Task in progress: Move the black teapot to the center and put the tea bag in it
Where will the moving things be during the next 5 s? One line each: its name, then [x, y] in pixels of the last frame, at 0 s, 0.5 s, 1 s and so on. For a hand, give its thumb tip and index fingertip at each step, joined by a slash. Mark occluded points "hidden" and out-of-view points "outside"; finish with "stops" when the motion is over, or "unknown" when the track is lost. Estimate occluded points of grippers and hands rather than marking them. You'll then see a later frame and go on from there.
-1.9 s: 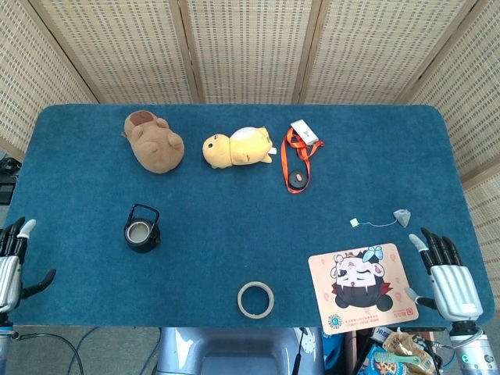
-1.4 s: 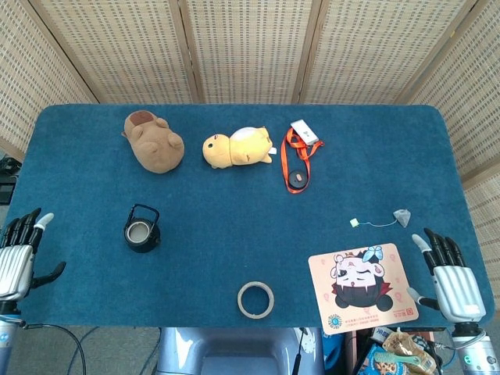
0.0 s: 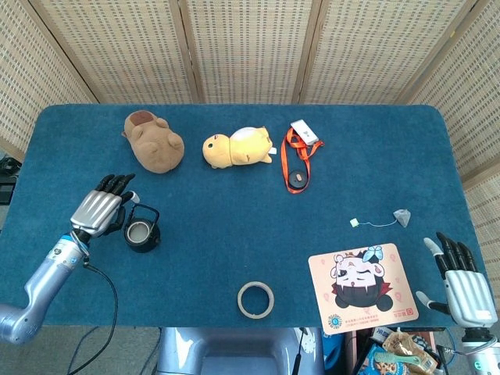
black teapot: [142, 233] [142, 233] [142, 233] [139, 238] [138, 240] stops
left robot hand: [123, 209]/[138, 201] [137, 208]/[150, 200] [146, 213]/[158, 209] [142, 218]/[150, 218] [134, 232]/[141, 227] [124, 243]/[130, 236] [115, 253]/[119, 242] [112, 269]/[116, 250] [116, 270]/[120, 251] [122, 266]/[127, 250] [125, 262]/[130, 251]

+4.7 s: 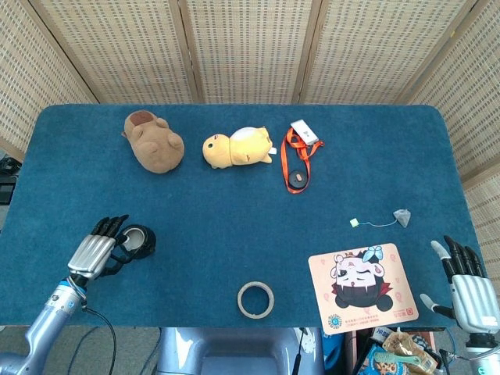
black teapot: [136, 243] [137, 245] [137, 247] [145, 238] [162, 225] [197, 216] [234, 214] [259, 216] [275, 225] [276, 232] [278, 236]
left robot hand: [123, 263]/[128, 250] [127, 261]/[132, 252] [124, 255]/[130, 245] [129, 242]/[136, 232] [148, 227]/[157, 216] [186, 210]/[195, 201] [227, 205]/[235, 198] [259, 208]/[267, 202] [276, 216]/[285, 211] [281, 224]/[291, 220] [284, 229]/[293, 226]
right robot hand: [422, 295]/[432, 241] [423, 295]/[434, 241] [423, 295]/[434, 241] [421, 295]/[431, 241] [417, 295]/[425, 241] [414, 293]/[419, 239] [413, 291]/[416, 236] [416, 290]/[418, 235] [418, 292]/[419, 237] [420, 293]/[423, 238] [422, 294]/[427, 239]

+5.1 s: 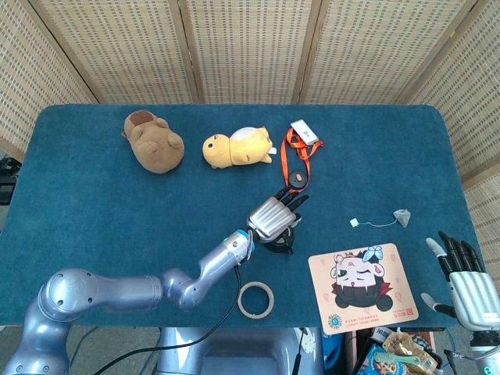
left robot hand: [284, 230]/[293, 227] [286, 228]/[309, 202] [287, 225]/[313, 189] [284, 224]/[310, 186] [253, 220]/[274, 173] [189, 218]/[199, 164] [130, 243]/[129, 189] [97, 265]/[88, 211] [92, 267]/[81, 213] [89, 267]/[78, 213] [86, 262]/[75, 208]
right robot hand: [423, 294]/[427, 239] [423, 295]/[429, 240] [424, 296]/[430, 240] [424, 296]/[430, 240] [423, 293]/[429, 237] [420, 286]/[424, 230] [412, 277]/[414, 224] [401, 264]/[396, 218] [384, 253]/[373, 216] [380, 242]/[372, 213] [377, 236]/[369, 211]

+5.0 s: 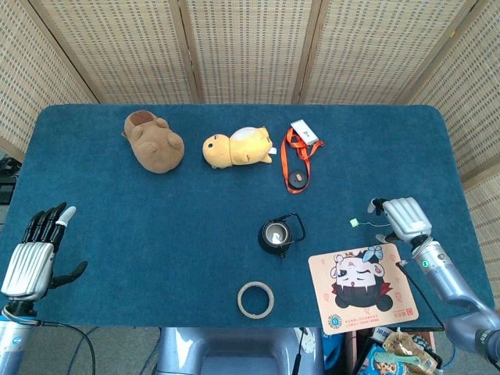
left robot hand: [86, 262]/[75, 208] [83, 261]/[70, 207] [80, 260]/[66, 206] [78, 260]/[64, 207] [77, 261]/[62, 208] stops
right robot hand: [377, 236]/[369, 211] [372, 231]/[365, 210] [366, 229]/[362, 211] [363, 229]/[359, 212] [362, 227]/[358, 211] [360, 225]/[357, 209] [358, 220]/[355, 205] [358, 215]/[356, 199] [358, 216]/[355, 200] [354, 222]/[350, 207] [352, 223]/[348, 209]

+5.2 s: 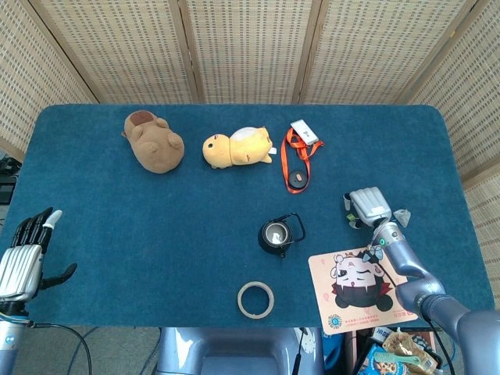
tea bag with string and tag: [400, 218] [400, 218] [400, 218] [400, 218] [400, 218] [400, 218] [400, 218] [400, 218] [400, 218] [400, 218] [381, 213]
right robot hand: [351, 223]/[348, 209] [350, 223]/[348, 210] [351, 221]/[350, 210] [351, 220]/[351, 209] [352, 219]/[351, 209] [352, 219]/[352, 210] [353, 218]/[354, 210] [355, 216]/[356, 209] [357, 214]/[358, 207] [357, 208]/[358, 205] [352, 206]/[353, 203]

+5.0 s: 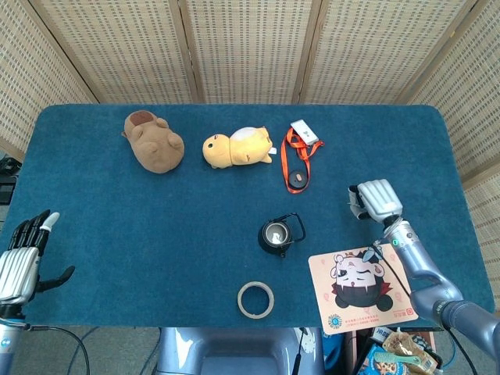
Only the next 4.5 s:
tea bag with string and tag: [380, 213] [355, 213] [324, 226] [317, 233] [297, 236] [283, 240] [285, 243] [286, 244] [283, 239] [278, 233]
left robot hand: [73, 266]/[59, 213] [73, 267]/[57, 213] [72, 268]/[55, 215] [71, 270]/[55, 216] [68, 271]/[51, 218] [64, 274]/[46, 222] [61, 276]/[43, 224] stops
right robot hand: [352, 206]/[352, 203] [346, 207]/[348, 203] [344, 210]/[345, 207] [330, 217]/[332, 214] [311, 220]/[312, 217] [295, 225]/[297, 222] [290, 222]/[291, 219] [286, 217]/[288, 214] [283, 211]/[285, 208] [282, 209]/[284, 206]

